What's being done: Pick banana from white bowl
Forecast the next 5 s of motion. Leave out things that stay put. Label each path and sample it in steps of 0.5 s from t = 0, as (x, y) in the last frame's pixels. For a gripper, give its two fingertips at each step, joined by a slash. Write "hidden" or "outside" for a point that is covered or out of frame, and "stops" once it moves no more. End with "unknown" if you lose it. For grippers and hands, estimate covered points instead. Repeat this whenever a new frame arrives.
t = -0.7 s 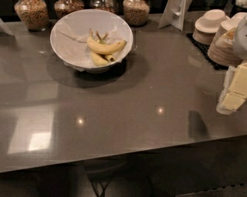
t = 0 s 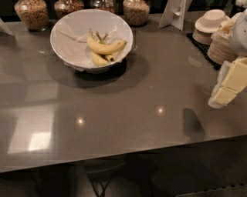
robot gripper: (215, 106)/(212, 102) (187, 86)/(185, 82) (164, 69)/(162, 65) (143, 60)/(142, 56) (125, 53)/(124, 49) (112, 47)/(110, 43) (107, 48)/(106, 43) (106, 51)/(105, 46) (104, 52)/(103, 47) (102, 52)/(102, 47) (101, 55)/(101, 48)

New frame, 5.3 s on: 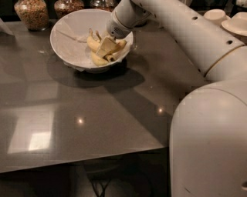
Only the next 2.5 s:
yellow banana: (105, 46) (105, 46) (105, 47) (105, 44) (104, 41) (104, 39)
robot gripper: (99, 57)/(100, 50) (100, 58)/(101, 51) (103, 60)/(104, 53) (103, 55)/(104, 49) (103, 51)/(104, 46) (103, 48)/(104, 43)

